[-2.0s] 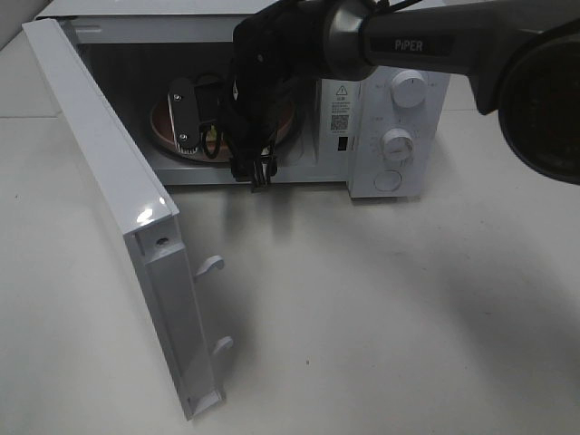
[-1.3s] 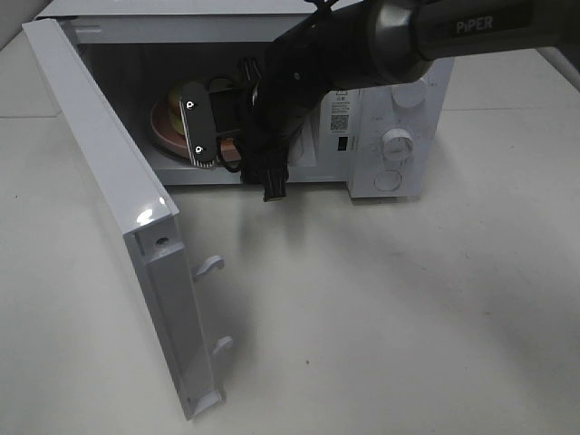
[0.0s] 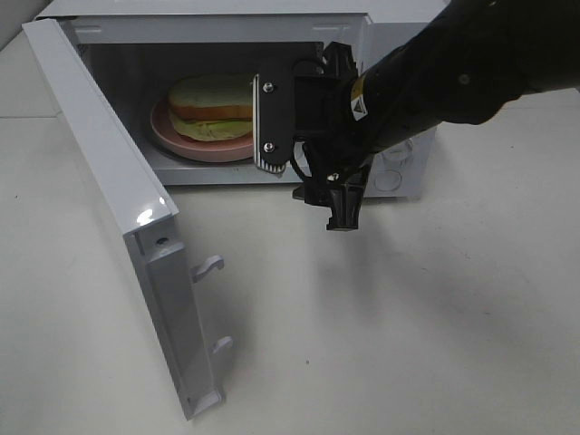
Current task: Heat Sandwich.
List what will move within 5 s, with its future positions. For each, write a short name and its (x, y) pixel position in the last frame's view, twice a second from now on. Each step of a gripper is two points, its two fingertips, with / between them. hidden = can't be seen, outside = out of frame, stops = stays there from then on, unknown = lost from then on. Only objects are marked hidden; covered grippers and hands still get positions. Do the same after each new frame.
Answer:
right gripper: (302, 156)/(299, 194) (351, 180)/(347, 217) (429, 192)/(427, 229) (512, 208)/(510, 252) outside outside outside outside outside outside outside

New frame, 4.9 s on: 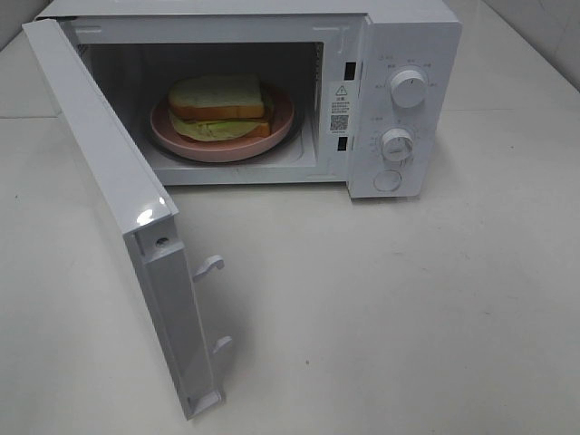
white microwave door: (121, 205) (121, 205) (121, 205) (121, 205) (121, 205) (121, 205) (121, 205) (121, 205) (121, 205) (137, 197) (165, 180)
left gripper: outside outside outside outside outside outside outside outside (45, 148)/(49, 160) (74, 149)/(78, 162) (125, 142)/(129, 154)

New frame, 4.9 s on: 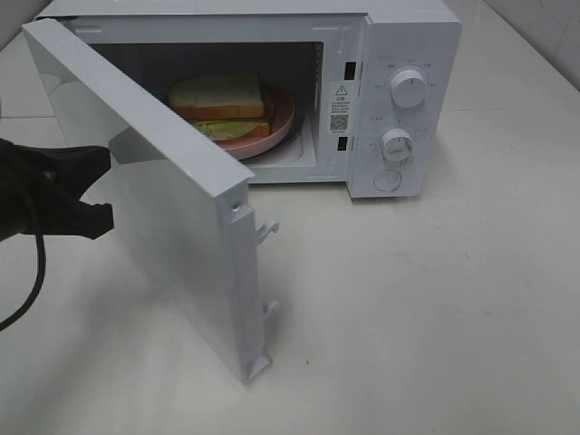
white microwave door: (154, 188) (194, 158) (207, 136) (208, 127) (210, 119) (210, 114) (211, 111) stops
left gripper: (106, 150)/(110, 163) (179, 117)/(183, 128) (240, 111)/(245, 121) (266, 98)/(270, 107) (291, 85)/(296, 93) (312, 75)/(316, 82) (320, 71)/(325, 78) (323, 70)/(329, 76) (324, 78)/(330, 84) (325, 89)/(331, 96) (324, 115)/(330, 122)

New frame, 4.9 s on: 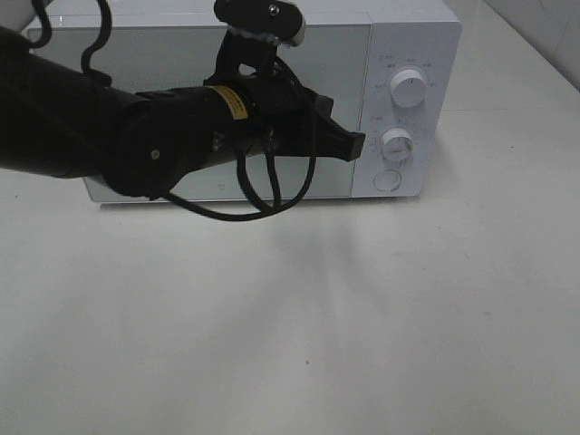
left gripper: (326, 99)/(332, 106) (315, 178)/(321, 186) (260, 225)/(266, 233) (143, 234)/(148, 244) outside outside outside outside outside outside outside

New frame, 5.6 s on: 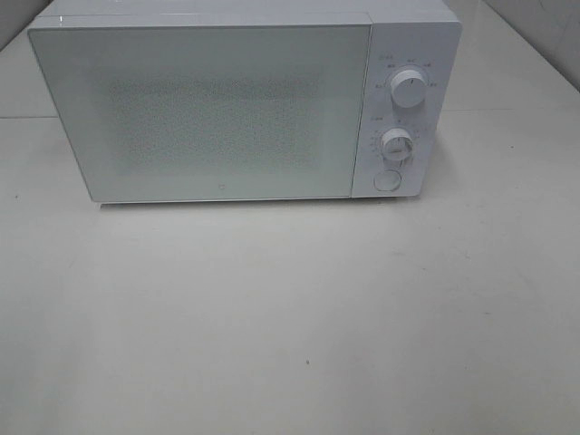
right gripper: outside outside outside outside (560, 109)/(564, 96) (512, 127)/(517, 116) (460, 143)/(466, 133) (427, 167)/(434, 159) (419, 178)/(425, 171) (411, 164)/(418, 159) (388, 141)/(402, 140)

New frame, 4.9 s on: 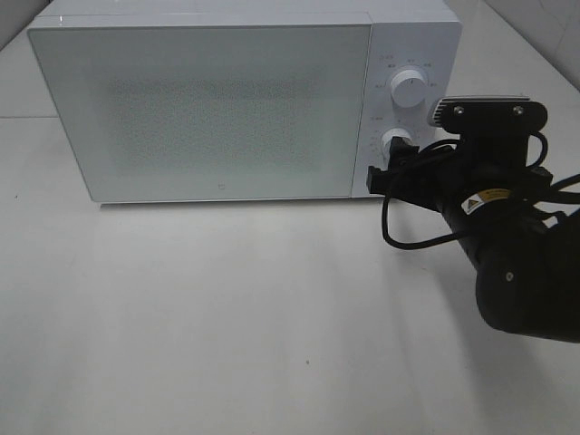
right gripper: (392, 143)/(401, 140) (369, 138)/(415, 137) (363, 143)/(420, 142) (368, 144)/(418, 144) (377, 144)/(412, 145) (382, 143)/(410, 145) (383, 141)/(409, 148) (385, 137)/(407, 154) (394, 131)/(398, 159) (402, 131)/(391, 159) (402, 131)/(391, 159)

